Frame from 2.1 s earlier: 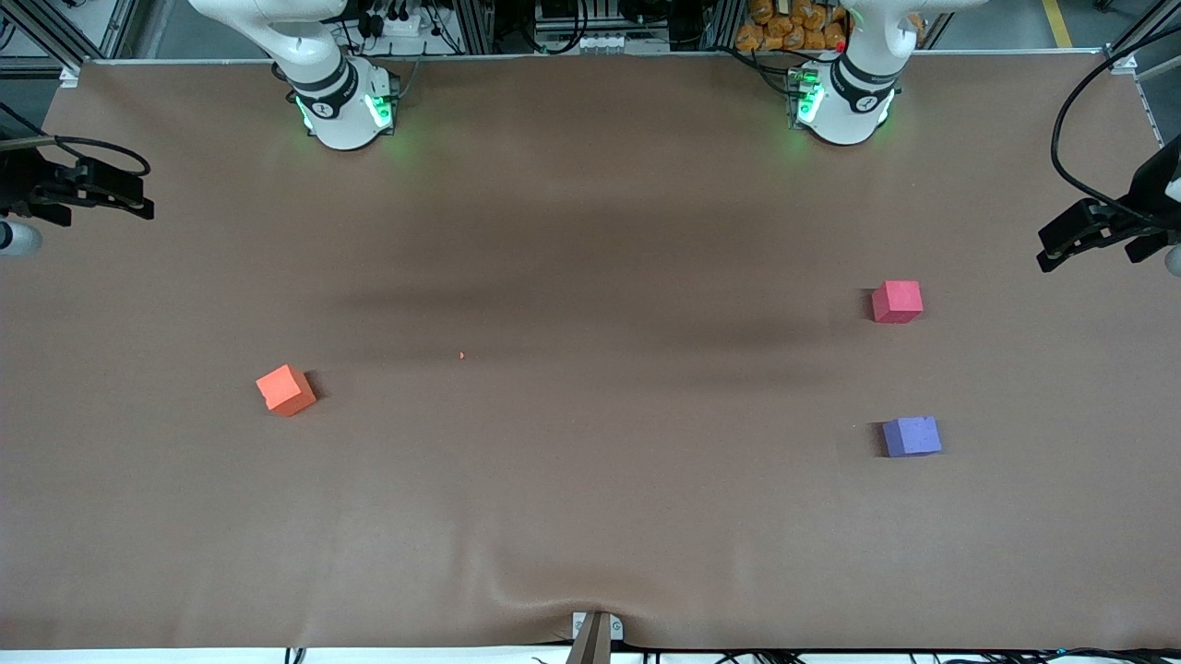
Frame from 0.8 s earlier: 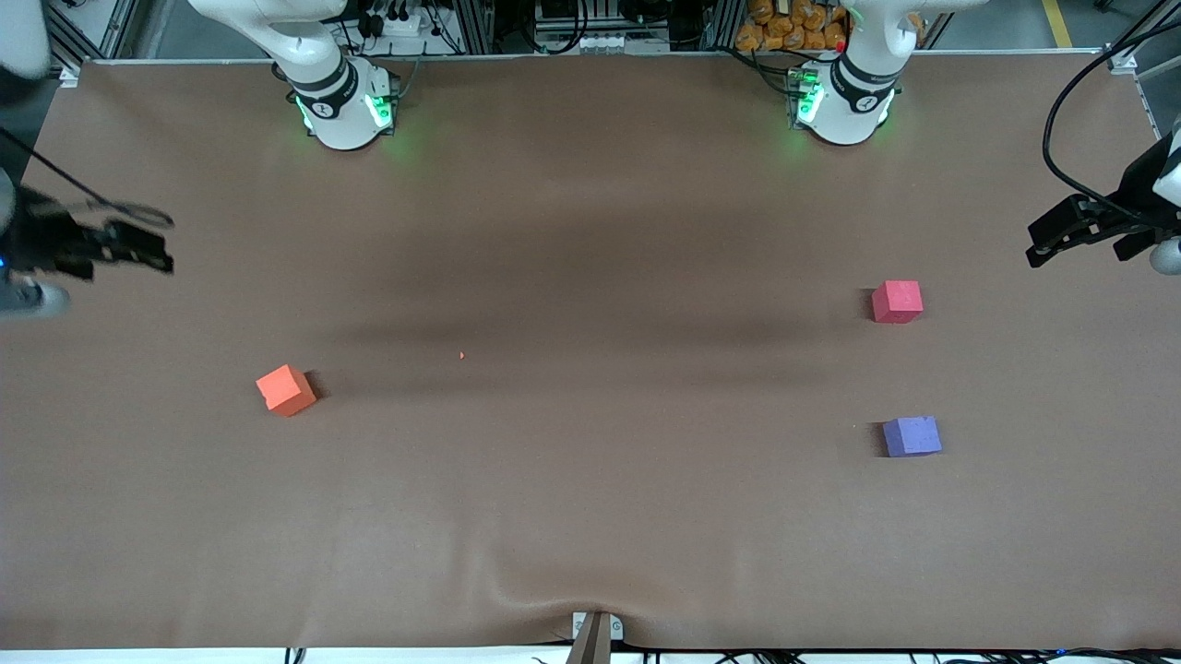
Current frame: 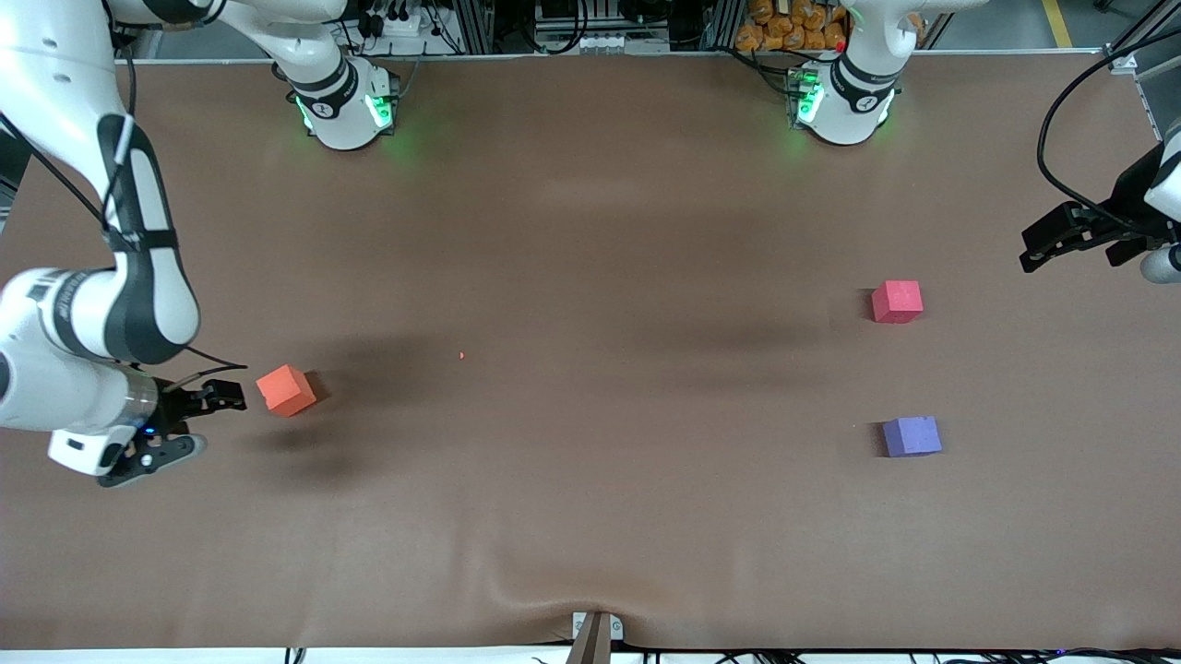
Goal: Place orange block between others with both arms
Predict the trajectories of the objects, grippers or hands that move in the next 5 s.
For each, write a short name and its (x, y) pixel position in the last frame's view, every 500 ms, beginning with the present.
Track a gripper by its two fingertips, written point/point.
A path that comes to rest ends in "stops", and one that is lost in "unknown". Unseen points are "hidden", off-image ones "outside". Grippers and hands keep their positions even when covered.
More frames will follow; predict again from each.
orange block: (286, 389) (286, 389) (287, 390) (288, 392) (290, 393) (339, 414) (476, 381) (578, 342) (610, 336) (629, 337) (640, 337)
robot's left gripper: (1027, 266)/(1106, 260) (1022, 271)/(1100, 265) (1014, 274)/(1092, 269) (1009, 284)/(1085, 278) (1008, 287)/(1084, 281) (1007, 288)/(1083, 283) (1002, 293)/(1076, 287) (994, 299)/(1068, 293) (981, 324)/(1052, 319) (945, 339)/(1015, 337) (895, 356)/(960, 354)
robot's right gripper: (187, 427)/(240, 404) (227, 417)/(272, 391) (248, 408)/(289, 379) (260, 403)/(299, 374) (273, 401)/(295, 384) (305, 422)/(329, 405) (460, 375)/(487, 366) (571, 331)/(598, 328) (610, 323)/(636, 322) (627, 325)/(657, 323) (617, 330)/(664, 326)

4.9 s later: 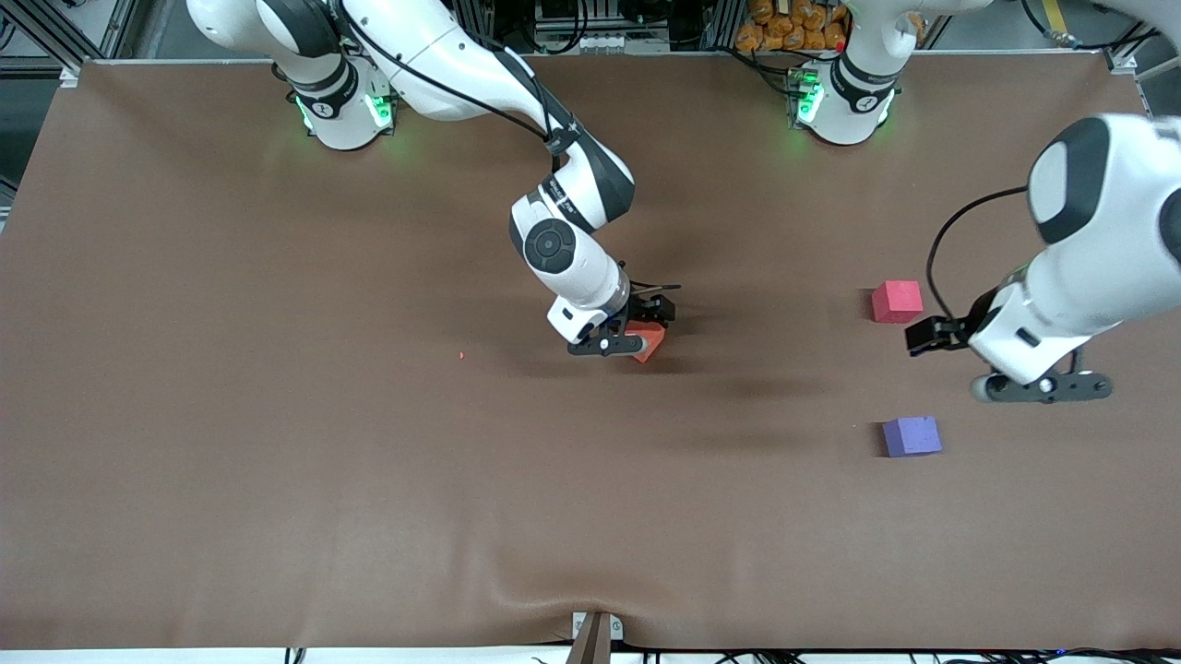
orange block: (640, 338) (640, 334) (640, 334) (640, 334) (640, 334) hidden hidden hidden (733, 407) (860, 401) (917, 383)
robot's left gripper: (913, 351)/(979, 349) (821, 369)/(884, 370) (723, 370)/(781, 366) (661, 371)/(709, 350) (638, 359)/(673, 323) (639, 359)/(668, 320) (632, 354)/(659, 317) (632, 361)/(655, 340) (724, 423)/(754, 408) (851, 422)/(884, 415) (913, 390)/(945, 388)
robot's right gripper: (618, 326)/(664, 323) (581, 333)/(631, 331) (414, 305)/(473, 308) (207, 288)/(270, 289) (104, 270)/(176, 267) (81, 263)/(157, 262) (65, 260)/(142, 260) (51, 258)/(128, 261) (58, 259)/(134, 261) (77, 258)/(152, 258) (90, 252)/(166, 250)

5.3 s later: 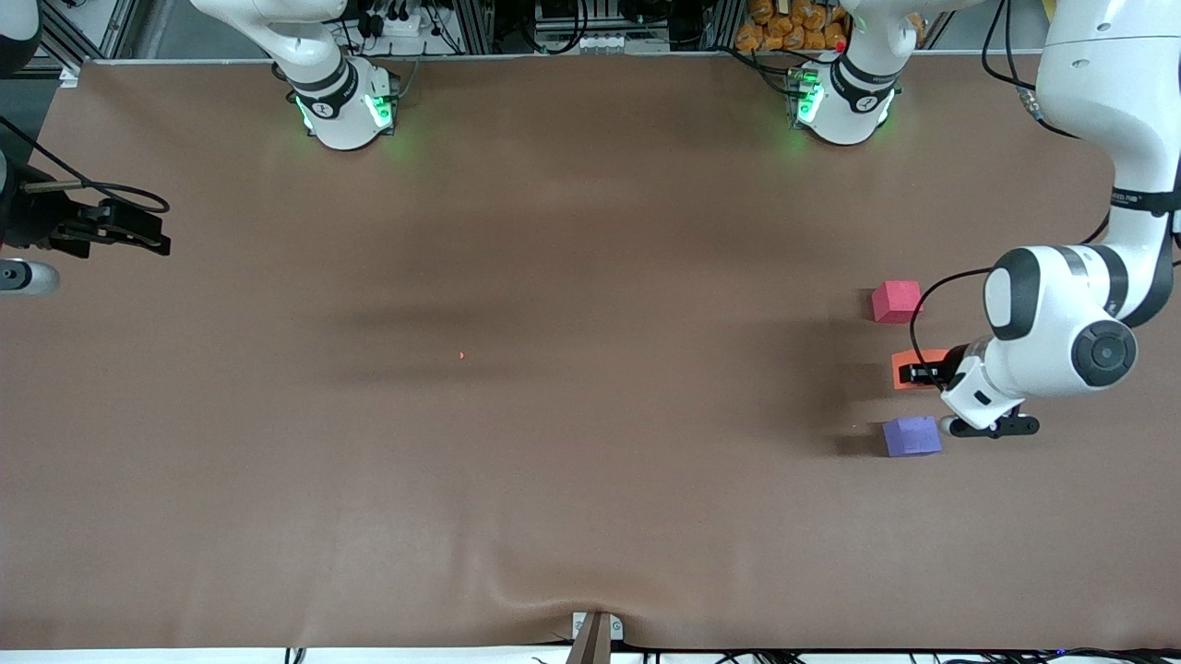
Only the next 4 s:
robot's left gripper: (905, 377)/(936, 376) (902, 376)/(931, 374) (896, 377)/(925, 377) (893, 382)/(929, 381) (952, 382)/(1012, 379) (1065, 301)/(1147, 293) (1071, 247)/(1155, 239) (1041, 218)/(1120, 210) (1036, 206)/(1116, 197)
robot's right gripper: (91, 250)/(165, 247) (82, 249)/(156, 248) (85, 249)/(158, 247) (66, 247)/(142, 246) stops

